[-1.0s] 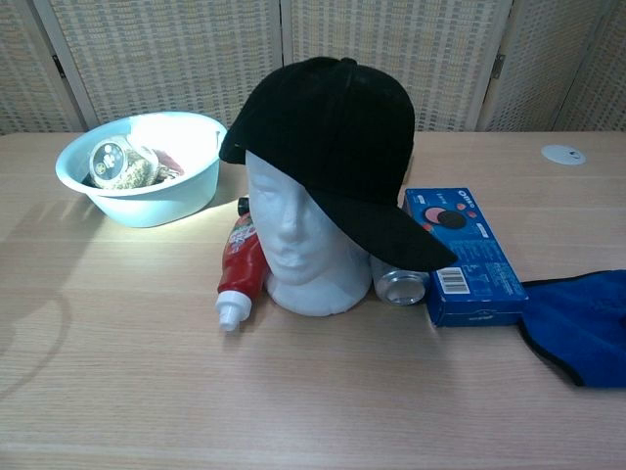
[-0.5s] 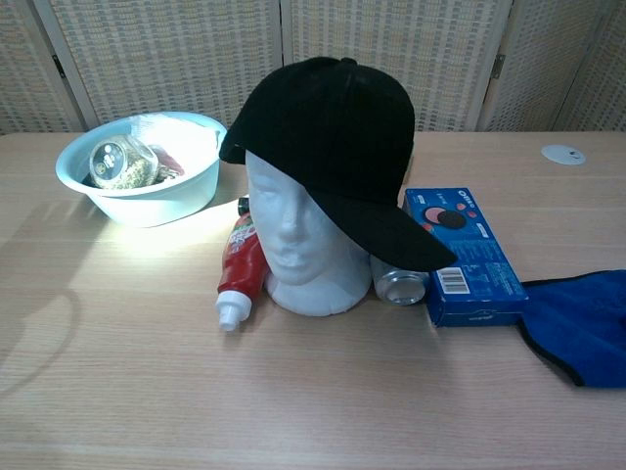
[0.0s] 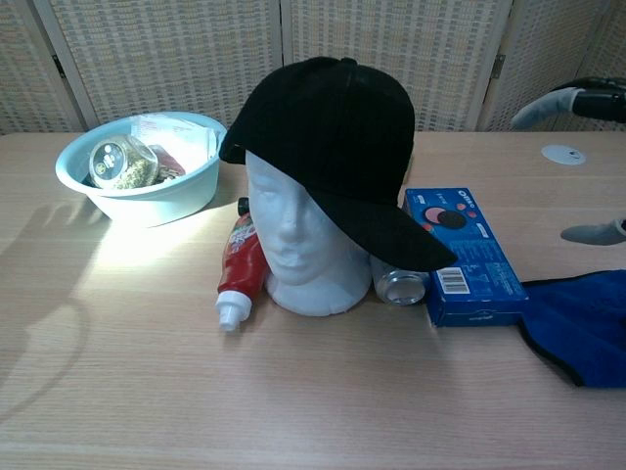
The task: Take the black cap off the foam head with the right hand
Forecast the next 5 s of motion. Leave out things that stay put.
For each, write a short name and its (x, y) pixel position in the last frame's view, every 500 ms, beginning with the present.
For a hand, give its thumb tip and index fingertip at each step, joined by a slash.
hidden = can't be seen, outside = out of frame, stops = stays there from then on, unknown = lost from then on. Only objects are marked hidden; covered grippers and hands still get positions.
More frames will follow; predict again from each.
black baseball cap: (333, 155) (333, 155) (333, 155) (332, 155) (329, 150) (320, 132) (314, 117) (308, 101) (300, 78) (291, 51) (298, 15)
white foam head: (313, 198) (313, 198) (313, 198) (313, 198) (311, 197) (304, 191) (301, 188) (301, 179) (298, 171) (299, 168) (336, 196)
five-fingered robot hand: (562, 234)/(513, 124) (494, 256)/(454, 170) (471, 271)/(443, 219) (447, 269)/(434, 212) (439, 258)/(425, 198) (445, 210)/(429, 162) (442, 147)/(433, 116) (432, 90)/(428, 67) (410, 40)/(408, 19) (398, 0)/(398, 0) outside

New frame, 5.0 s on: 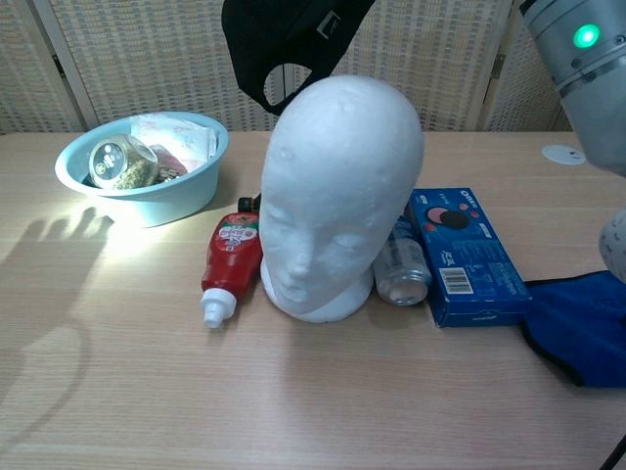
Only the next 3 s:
black baseball cap: (298, 15) (375, 34) (362, 81) (387, 99) (414, 126) (441, 137) (460, 184)
white foam head: (336, 196) (354, 208) (323, 203) (313, 201) stops
five-fingered robot hand: outside (456, 0)/(450, 0) (429, 59)/(426, 46) (454, 106)/(452, 93) (488, 163)/(465, 110) (513, 183)/(470, 80) (542, 196)/(478, 86)

